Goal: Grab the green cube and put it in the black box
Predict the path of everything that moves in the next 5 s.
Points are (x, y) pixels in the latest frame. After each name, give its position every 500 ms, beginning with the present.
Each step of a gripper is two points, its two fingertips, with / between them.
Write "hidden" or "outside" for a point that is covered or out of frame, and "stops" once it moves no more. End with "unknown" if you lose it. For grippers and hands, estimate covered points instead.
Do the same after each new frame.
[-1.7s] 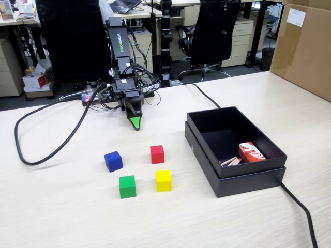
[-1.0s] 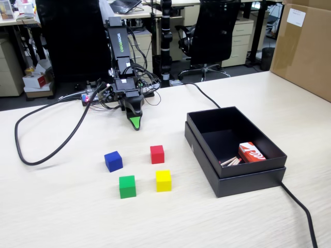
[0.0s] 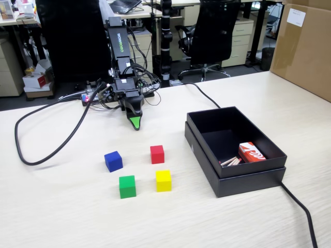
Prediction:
green cube: (127, 187) (127, 187) (127, 187) (127, 187) (127, 187) (127, 187) (127, 187) (127, 187) (127, 187) (127, 187) (132, 164)
black gripper with green tips: (138, 129)/(137, 130) (138, 129)/(137, 130) (138, 129)/(137, 130) (138, 128)/(137, 129) (136, 125)/(134, 126) (133, 123)/(132, 117) (126, 142)/(126, 131) (123, 164)/(124, 151) (125, 178)/(125, 165) (127, 192)/(127, 179) (134, 174)/(132, 163)

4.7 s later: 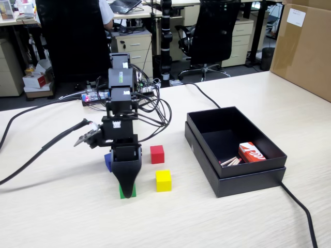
green cube: (127, 187) (136, 149) (144, 111) (162, 104) (185, 119) (209, 134) (216, 143) (218, 148) stops
black gripper with green tips: (128, 198)/(127, 185) (138, 158)/(135, 149) (148, 118)/(144, 113) (167, 110)/(161, 106) (193, 124)/(184, 120) (219, 138)/(206, 133) (227, 141)/(210, 139) (223, 138)/(203, 139) (182, 120)/(171, 121) (142, 102)/(140, 103) (134, 110)/(133, 111)

